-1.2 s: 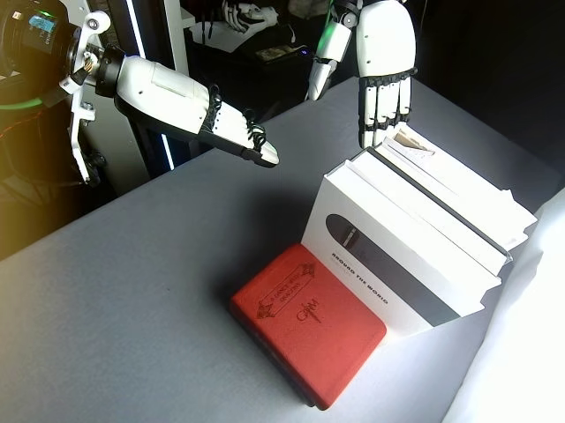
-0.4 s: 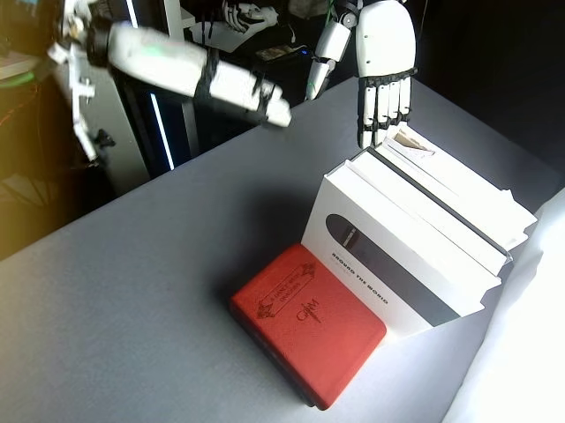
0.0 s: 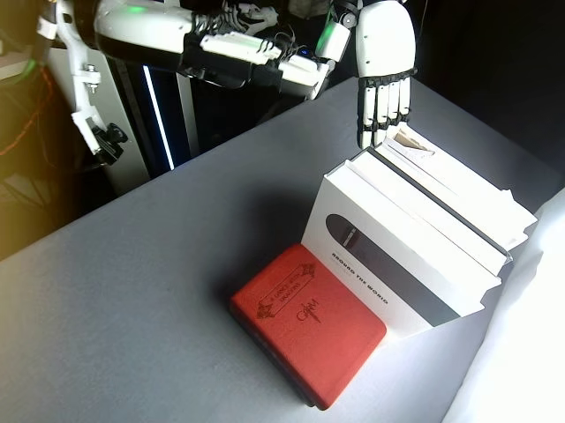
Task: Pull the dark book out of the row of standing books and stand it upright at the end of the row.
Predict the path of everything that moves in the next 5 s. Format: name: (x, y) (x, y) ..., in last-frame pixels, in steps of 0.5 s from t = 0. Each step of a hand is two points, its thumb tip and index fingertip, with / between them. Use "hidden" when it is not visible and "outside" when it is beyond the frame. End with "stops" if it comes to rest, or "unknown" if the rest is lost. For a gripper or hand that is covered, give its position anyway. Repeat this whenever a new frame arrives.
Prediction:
left robot hand: (237, 78)/(316, 67) (259, 105)/(346, 90) (275, 128)/(366, 114) (285, 131)/(376, 119) (290, 131)/(381, 118) (291, 135)/(380, 124) (290, 137)/(377, 129) (289, 139)/(376, 133) (290, 136)/(376, 127) (299, 128)/(386, 117) (303, 139)/(396, 133)

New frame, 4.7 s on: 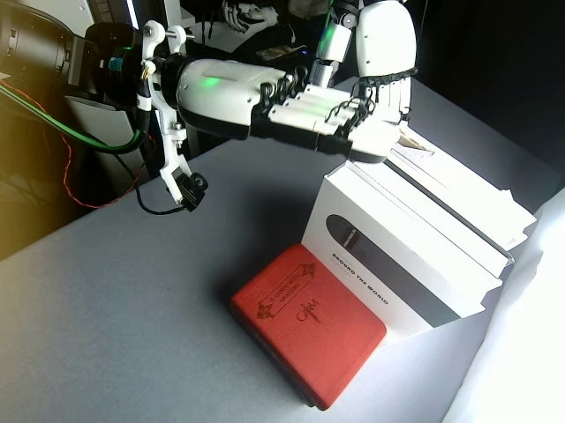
dark hardcover book: (407, 234) (407, 234) (399, 226) (390, 218) (369, 200) (343, 182) (321, 175) (303, 181) (290, 192) stops
left robot hand: (305, 127)/(394, 116) (302, 146)/(398, 144) (292, 138)/(385, 134) (281, 129)/(372, 124) (254, 107)/(339, 107) (221, 93)/(300, 98) (200, 98)/(273, 108) (182, 129)/(245, 147) (174, 124)/(230, 145) (184, 85)/(245, 99) (210, 49)/(277, 53)
right robot hand: (316, 100)/(368, 147) (318, 100)/(368, 147) (318, 100)/(367, 146) (318, 100)/(366, 146) (321, 101)/(364, 146) (321, 101)/(365, 146) (322, 101)/(365, 146) (324, 101)/(363, 147) (323, 102)/(363, 147) (325, 102)/(363, 147) (329, 102)/(361, 146)

